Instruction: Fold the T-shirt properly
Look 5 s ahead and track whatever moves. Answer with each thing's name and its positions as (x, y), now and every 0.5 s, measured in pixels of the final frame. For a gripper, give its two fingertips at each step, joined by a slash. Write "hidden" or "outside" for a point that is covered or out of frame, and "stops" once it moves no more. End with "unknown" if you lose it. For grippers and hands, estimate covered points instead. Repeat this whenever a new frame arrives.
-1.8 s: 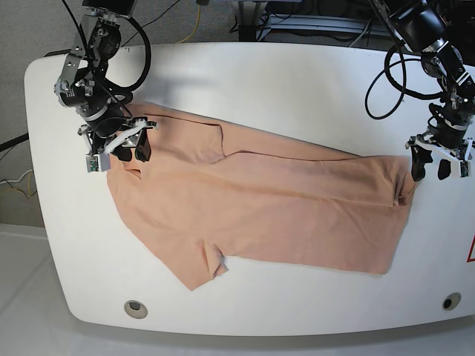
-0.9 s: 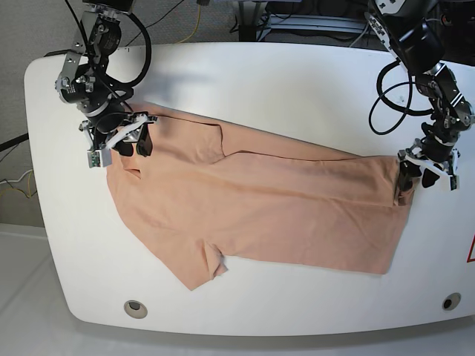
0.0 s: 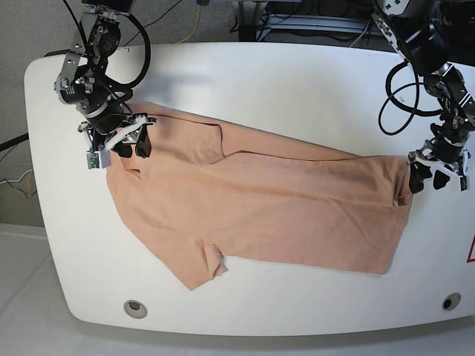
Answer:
robot's left gripper: (436, 190)/(416, 193) (426, 182)/(407, 186) (424, 186)/(406, 191) (417, 190)/(400, 195) (405, 190)/(403, 190) (404, 189)/(404, 189) (405, 187)/(404, 188) stops
robot's right gripper: (147, 155)/(132, 155) (147, 155)/(132, 155) (147, 155)/(132, 155) (147, 154)/(132, 154) (147, 154)/(132, 154) (144, 154)/(129, 154) (122, 147)/(108, 144) (121, 129)/(107, 127) (114, 133)/(99, 131) (120, 125)/(105, 122) (126, 113)/(112, 110)

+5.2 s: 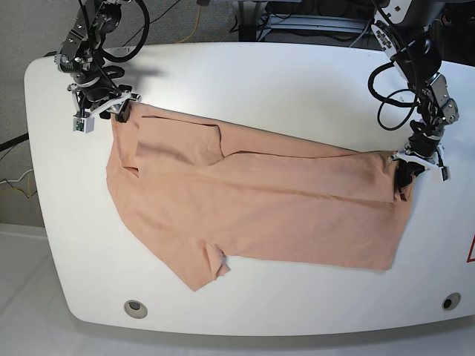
peach T-shirt: (249, 196) (250, 195) (255, 190) (253, 185) (253, 180) (257, 172) (258, 169) (258, 166) (249, 161) (249, 158) (249, 155)
robot's left gripper: (406, 183)/(405, 183) (406, 178)/(405, 178) (409, 164)/(408, 164) (404, 151)/(403, 151) (409, 142)/(408, 142) (414, 132)/(413, 132) (414, 126)/(414, 126) (413, 122)/(412, 122) (407, 120)/(406, 120) (406, 113)/(405, 113) (406, 105)/(405, 105)
robot's right gripper: (125, 116)/(112, 113) (124, 119)/(122, 119) (125, 125)/(123, 124) (122, 124)/(120, 124) (118, 119)/(116, 119) (113, 113)/(111, 113) (113, 111)/(111, 110) (113, 108)/(111, 107) (101, 99)/(99, 99) (98, 98)/(96, 97) (98, 99)/(95, 98)

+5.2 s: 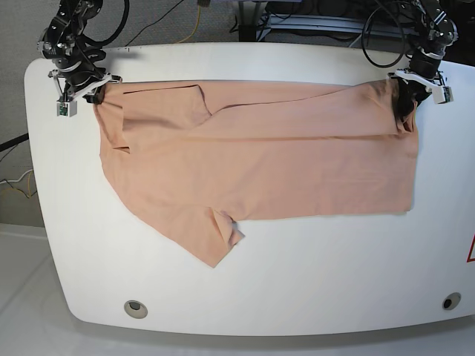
robot's left gripper: (406, 105)/(406, 105) (406, 105)/(406, 105) (407, 105)/(405, 105) (417, 107)/(397, 108) (420, 107)/(400, 108) (425, 105)/(404, 106) (428, 105)/(407, 106) (431, 107)/(408, 108) (438, 114)/(414, 113) (447, 133)/(422, 131) (446, 155)/(420, 152)
robot's right gripper: (98, 99)/(95, 98) (98, 97)/(95, 97) (98, 97)/(95, 97) (102, 99)/(90, 96) (99, 99)/(87, 97) (99, 102)/(86, 100) (96, 109)/(83, 108) (93, 118)/(80, 116) (97, 122)/(85, 121) (99, 123)/(86, 121) (94, 149)/(81, 147)

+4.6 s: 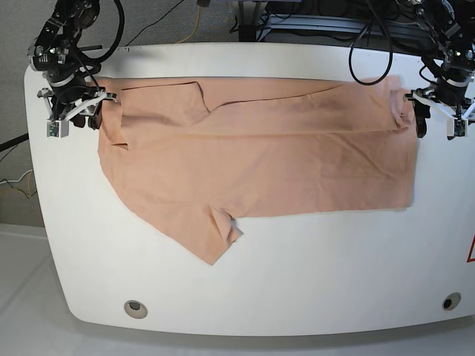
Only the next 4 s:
robot's left gripper: (448, 138)/(423, 136) (447, 160)/(421, 158) (444, 182)/(417, 181) (433, 179)/(407, 178) (432, 178)/(406, 177) (441, 174)/(415, 174) stops
robot's right gripper: (98, 128)/(85, 126) (93, 154)/(80, 153) (92, 172)/(79, 170) (119, 168)/(105, 169) (118, 174)/(104, 175) (118, 174)/(104, 175) (119, 174)/(104, 175) (119, 172)/(104, 173) (120, 166)/(105, 167)

